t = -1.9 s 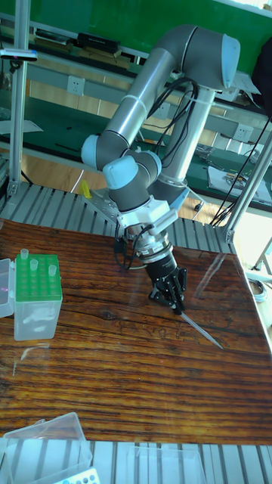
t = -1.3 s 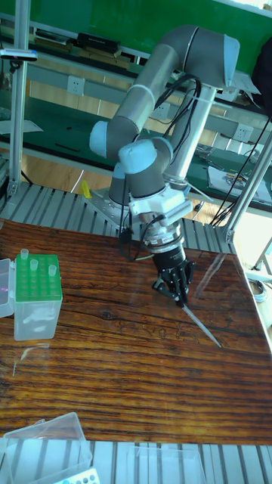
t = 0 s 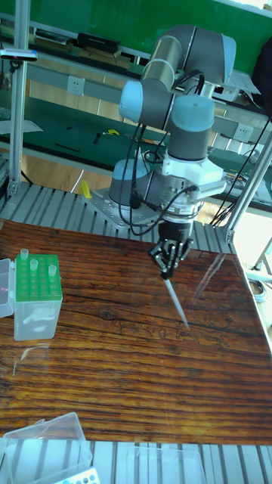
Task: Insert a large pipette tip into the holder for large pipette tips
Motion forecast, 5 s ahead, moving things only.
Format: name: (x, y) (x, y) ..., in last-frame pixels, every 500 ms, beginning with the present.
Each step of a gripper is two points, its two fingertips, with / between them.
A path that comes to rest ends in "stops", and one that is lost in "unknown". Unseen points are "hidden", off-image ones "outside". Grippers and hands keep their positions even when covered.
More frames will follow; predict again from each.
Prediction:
large translucent pipette tip: (175, 299) (142, 289) (124, 281) (115, 273) (115, 272) (120, 273) (123, 272) (115, 267) (107, 262) (101, 259) (99, 257)
black two-finger gripper: (164, 278)/(168, 276) (134, 267)/(138, 267) (118, 258)/(122, 259) (110, 250)/(114, 252) (110, 249)/(113, 250) (114, 250)/(118, 252) (116, 251)/(120, 252) (110, 246)/(113, 246) (103, 240)/(106, 241) (98, 237)/(101, 238) (96, 236)/(99, 237)

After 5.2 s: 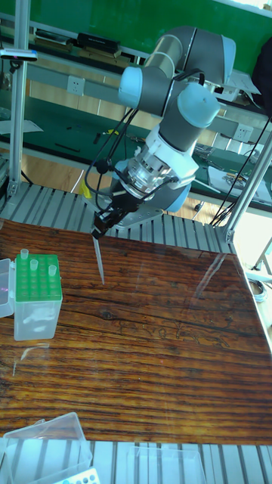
large translucent pipette tip: (99, 257) (106, 260) (116, 265) (118, 266) (119, 268) (121, 271) (121, 273) (120, 274) (118, 274) stops
black two-finger gripper: (95, 236)/(98, 237) (101, 239)/(104, 240) (109, 243)/(112, 244) (110, 245)/(114, 246) (112, 247)/(116, 248) (113, 249)/(117, 250) (112, 251)/(116, 251) (112, 252)/(115, 253) (111, 252)/(115, 252) stops

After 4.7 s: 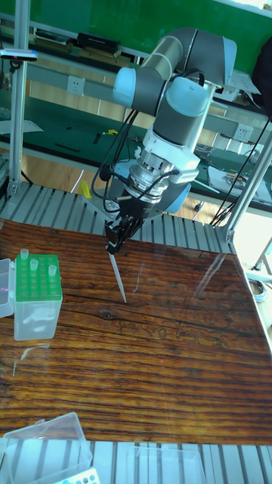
large translucent pipette tip: (117, 274) (116, 274) (115, 274) (115, 272) (115, 269) (111, 262) (98, 249) (90, 238) (84, 228) (78, 219) (70, 218)
black two-finger gripper: (110, 251)/(113, 252) (109, 251)/(113, 252) (108, 251)/(112, 252) (108, 249)/(112, 250) (108, 246)/(112, 247) (104, 238)/(108, 239) (93, 223)/(96, 224) (85, 211)/(88, 212) (81, 201)/(83, 200) (77, 190)/(78, 189) (70, 190)/(70, 187)

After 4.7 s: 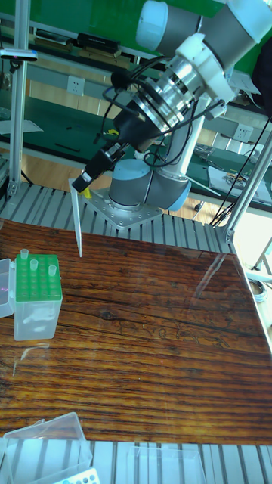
large translucent pipette tip: (77, 217) (65, 218) (53, 219) (52, 220) (52, 217) (51, 213) (50, 212) (51, 214) (55, 218) (58, 222) (61, 225)
black two-finger gripper: (76, 188)/(77, 187) (66, 190)/(65, 187) (56, 192)/(54, 188) (55, 194)/(52, 190) (54, 192)/(52, 187) (54, 188)/(51, 183) (54, 187)/(51, 182) (54, 190)/(51, 185) (58, 195)/(54, 189) (62, 200)/(58, 193) (65, 203)/(61, 197)

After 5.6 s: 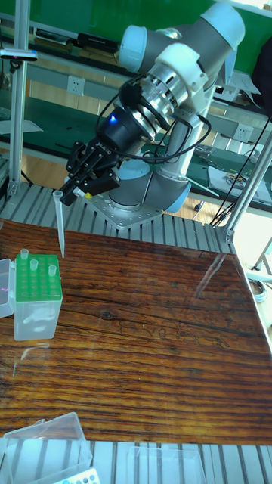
large translucent pipette tip: (60, 224) (57, 221) (52, 220) (46, 219) (43, 219) (43, 220) (42, 221) (42, 223) (42, 225) stops
black two-finger gripper: (65, 203)/(60, 196) (62, 200)/(58, 192) (58, 200)/(54, 192) (53, 200)/(49, 193) (50, 201)/(46, 194) (49, 202)/(45, 194) (48, 203)/(45, 196) (48, 205)/(45, 198) (47, 207)/(44, 200) (47, 208)/(44, 201) (45, 208)/(42, 201)

